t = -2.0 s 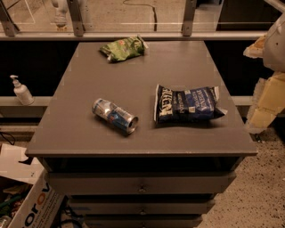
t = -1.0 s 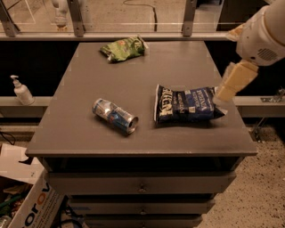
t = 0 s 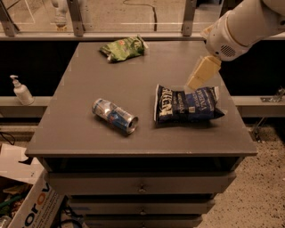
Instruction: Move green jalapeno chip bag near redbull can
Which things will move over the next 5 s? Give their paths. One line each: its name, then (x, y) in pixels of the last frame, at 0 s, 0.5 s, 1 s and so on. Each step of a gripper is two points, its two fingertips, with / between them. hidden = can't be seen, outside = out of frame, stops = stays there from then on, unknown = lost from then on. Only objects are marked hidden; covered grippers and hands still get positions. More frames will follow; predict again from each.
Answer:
green jalapeno chip bag: (124, 49) (124, 49) (124, 49) (124, 49) (124, 49) (124, 49) (124, 49) (121, 47) (119, 46) (115, 47) (106, 49)
robot gripper with yellow fingers: (188, 90)/(202, 34) (177, 86)/(192, 36) (160, 81)/(180, 36) (142, 75)/(166, 37) (131, 72)/(155, 37) (122, 69)/(146, 37) (117, 64)/(140, 37) (113, 60)/(136, 35) (113, 60)/(134, 35) (113, 61)/(131, 37) (114, 60)/(128, 40)

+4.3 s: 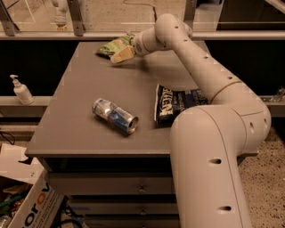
green jalapeno chip bag: (118, 47) (109, 48) (104, 49) stops
robot gripper with yellow fingers: (112, 61)/(132, 36) (113, 60)/(129, 39) (116, 59)/(126, 43) (120, 55)/(124, 48) (126, 49)/(127, 47) (130, 42)/(132, 40) (129, 40)/(131, 37) (123, 42)/(130, 34) (114, 49)/(130, 32) (108, 56)/(128, 32) (105, 58)/(126, 33)

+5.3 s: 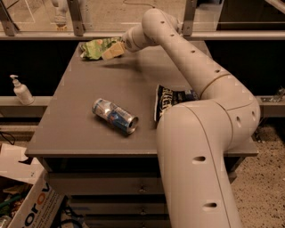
green jalapeno chip bag: (102, 49) (102, 49) (101, 48) (101, 47) (101, 49) (106, 47) (114, 46) (117, 54) (114, 63) (109, 72) (102, 80)
robot gripper with yellow fingers: (103, 57)/(125, 33) (102, 57)/(122, 35) (106, 53)/(115, 41) (112, 49)/(115, 45) (118, 45)/(119, 42) (122, 41)/(124, 38) (129, 37)/(131, 34) (132, 42)/(134, 39) (130, 53)/(131, 48) (125, 64)/(127, 58) (117, 75)/(119, 68)

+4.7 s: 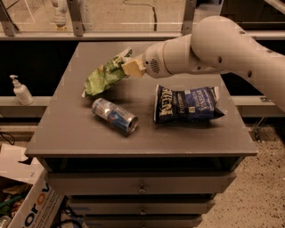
green jalapeno chip bag: (106, 75) (100, 82) (97, 87) (96, 90) (97, 92) stops
robot gripper with yellow fingers: (122, 67)/(124, 61) (115, 79)/(117, 72) (111, 88)/(113, 81) (111, 94)/(113, 87) (112, 95)/(115, 88) (109, 96)/(120, 82) (106, 97)/(128, 76) (108, 94)/(141, 69) (123, 88)/(161, 62) (141, 90)/(170, 60) (153, 94)/(174, 57)

